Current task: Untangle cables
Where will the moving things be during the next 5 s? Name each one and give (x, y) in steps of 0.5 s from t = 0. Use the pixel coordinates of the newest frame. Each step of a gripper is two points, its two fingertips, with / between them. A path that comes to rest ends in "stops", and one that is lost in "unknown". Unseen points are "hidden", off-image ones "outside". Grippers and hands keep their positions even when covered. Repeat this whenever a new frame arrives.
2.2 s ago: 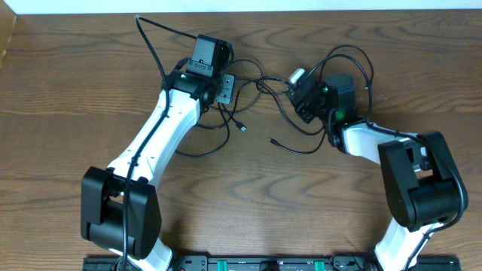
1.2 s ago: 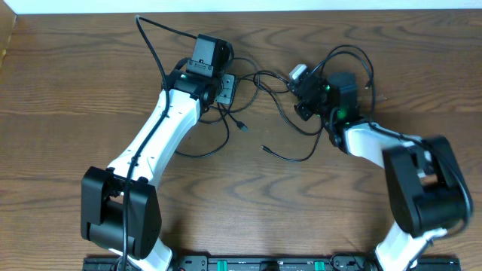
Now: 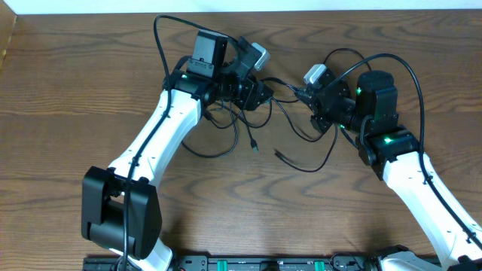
long black cable: (296, 99) (297, 99) (297, 100) (297, 99) (297, 98) (298, 100) (299, 100) (302, 96) (305, 94) stops
black USB cable: (261, 124) (262, 125) (263, 126) (263, 124) (263, 121) (264, 122) (265, 121) (267, 117) (273, 116) (279, 117) (281, 117)
left gripper: (272, 90)/(263, 102) (268, 87)/(258, 102) (264, 85)/(253, 101) (263, 84)/(253, 99) (264, 84)/(255, 97) (277, 91)/(274, 96) (272, 88)/(270, 91) (269, 80)/(267, 83) (272, 78)/(270, 81) (267, 82)/(261, 90) (259, 85)/(250, 98)
right gripper: (294, 95)/(296, 92) (294, 95)/(296, 92) (294, 95)/(295, 92) (294, 95)/(296, 92) (294, 96)/(296, 93) (289, 99)/(290, 96) (287, 104)/(287, 100) (285, 108)/(286, 104) (288, 113)/(294, 100) (297, 111)/(307, 91) (308, 105)/(314, 86)

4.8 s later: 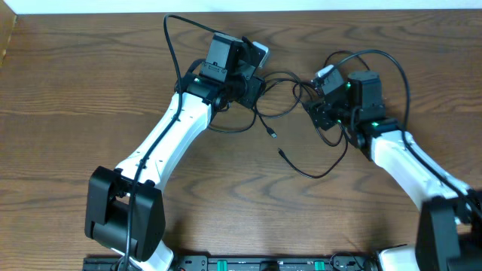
left gripper: (260, 85)/(252, 98) (257, 85)/(247, 99) (257, 85)/(247, 99) (257, 85)/(247, 99) (257, 85)/(247, 99) (257, 85)/(247, 99) (260, 84)/(249, 99) (262, 84)/(252, 100) (264, 84)/(254, 100) (267, 84)/(257, 101) (271, 80)/(267, 97)
right gripper: (304, 106)/(313, 86) (314, 104)/(317, 85) (317, 102)/(319, 89) (311, 99)/(313, 94) (300, 95)/(301, 92) (295, 84)/(296, 81) (307, 88)/(308, 84) (311, 91)/(312, 87) (308, 92)/(310, 89) (306, 94)/(308, 91) (303, 86)/(305, 82)

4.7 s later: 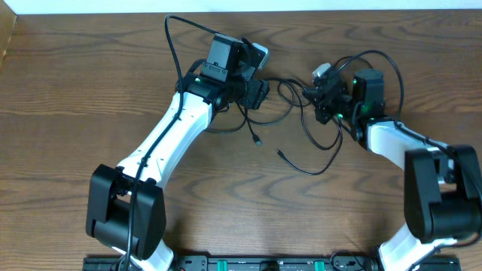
long black cable: (305, 99) (308, 94) (309, 95) (308, 97) (309, 98) (310, 99) (311, 99) (310, 101) (309, 99) (301, 94) (295, 88)
black USB cable: (278, 117) (279, 111) (279, 112) (279, 114) (279, 116) (282, 115) (284, 116) (285, 118) (286, 118) (267, 109) (249, 99)
left gripper: (268, 84)/(258, 101) (273, 78)/(274, 94) (276, 74)/(282, 89) (279, 75)/(285, 85) (279, 79)/(282, 83) (269, 78)/(265, 90) (280, 78)/(282, 95) (288, 81)/(288, 90) (284, 79)/(282, 84) (267, 70)/(267, 72) (260, 64)/(262, 66)
right gripper: (302, 93)/(304, 90) (304, 79)/(306, 75) (304, 80)/(305, 76) (302, 85)/(302, 81) (303, 84)/(304, 81) (311, 83)/(313, 80) (314, 84)/(315, 81) (310, 88)/(310, 85) (306, 92)/(306, 89) (304, 94)/(305, 91) (303, 95)/(307, 86)

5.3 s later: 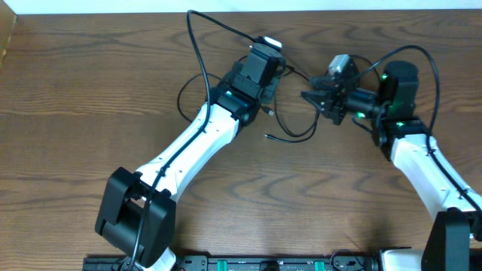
long black cable: (297, 88) (301, 91) (303, 92) (305, 92) (310, 90) (311, 88) (313, 89) stops
black USB cable: (254, 98) (260, 101) (263, 103) (267, 106) (277, 109) (277, 110) (278, 112) (279, 112) stops
left gripper: (270, 67)/(272, 69) (282, 80)/(284, 81) (287, 85)/(289, 87) (280, 83)/(282, 85) (252, 77)/(254, 80) (250, 77)/(253, 83) (269, 72)/(265, 91) (271, 72)/(266, 92) (272, 69)/(268, 89) (283, 70)/(277, 91) (285, 69)/(279, 90)
right gripper: (301, 94)/(310, 78) (301, 91)/(306, 78) (301, 88)/(305, 80) (304, 84)/(306, 81) (308, 77)/(310, 74) (310, 75)/(312, 72) (311, 76)/(312, 73) (316, 74)/(317, 71) (320, 74)/(322, 71) stops

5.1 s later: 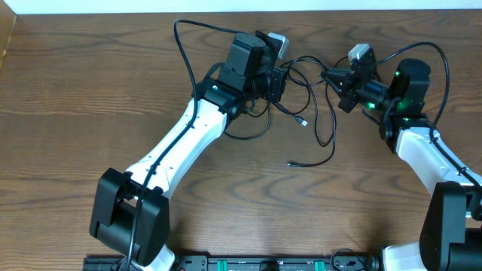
long black cable: (316, 89) (317, 88) (315, 91) (313, 94) (310, 93) (306, 90) (302, 87) (299, 85) (303, 88) stops
black USB cable: (282, 111) (284, 110) (283, 113) (281, 114) (277, 113) (272, 110) (261, 103) (252, 98) (259, 102) stops
left gripper: (285, 69)/(279, 90) (297, 75)/(296, 90) (289, 70)/(286, 85) (286, 66)/(284, 76) (282, 64)/(281, 70) (274, 63)/(275, 66) (263, 59)/(265, 60) (257, 56)/(260, 57) (269, 62)/(272, 63) (272, 64)/(274, 65) (268, 61)/(270, 63)
right gripper: (321, 75)/(322, 72) (323, 73)/(325, 70) (317, 79)/(318, 76) (311, 86)/(312, 82) (304, 89)/(305, 85) (296, 90)/(297, 86) (294, 93)/(294, 89) (293, 96)/(295, 89) (290, 94)/(300, 75) (285, 87)/(291, 81) (285, 90)/(286, 86)

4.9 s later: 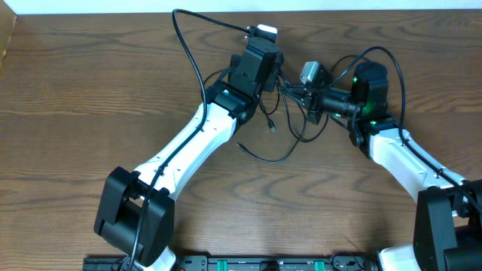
long black cable: (303, 90) (299, 85) (296, 81) (299, 82) (302, 87) (302, 94) (302, 98) stops
black USB cable: (258, 105) (254, 96) (250, 87) (252, 89) (255, 92) (257, 97) (257, 100) stops
left gripper: (271, 62)/(273, 64) (253, 56)/(256, 57) (236, 49)/(238, 50) (266, 62)/(269, 63) (280, 71)/(287, 74) (268, 71)/(284, 76) (246, 61)/(266, 66) (231, 64)/(251, 70) (228, 71)/(248, 77) stops
right gripper: (281, 90)/(282, 87) (300, 88)/(302, 81) (319, 87)/(322, 75) (297, 89)/(309, 74) (289, 89)/(303, 75) (289, 92)/(302, 79) (289, 94)/(297, 86) (285, 97)/(290, 92) (282, 99)/(287, 94) (279, 100)/(282, 96) (276, 105)/(278, 102)

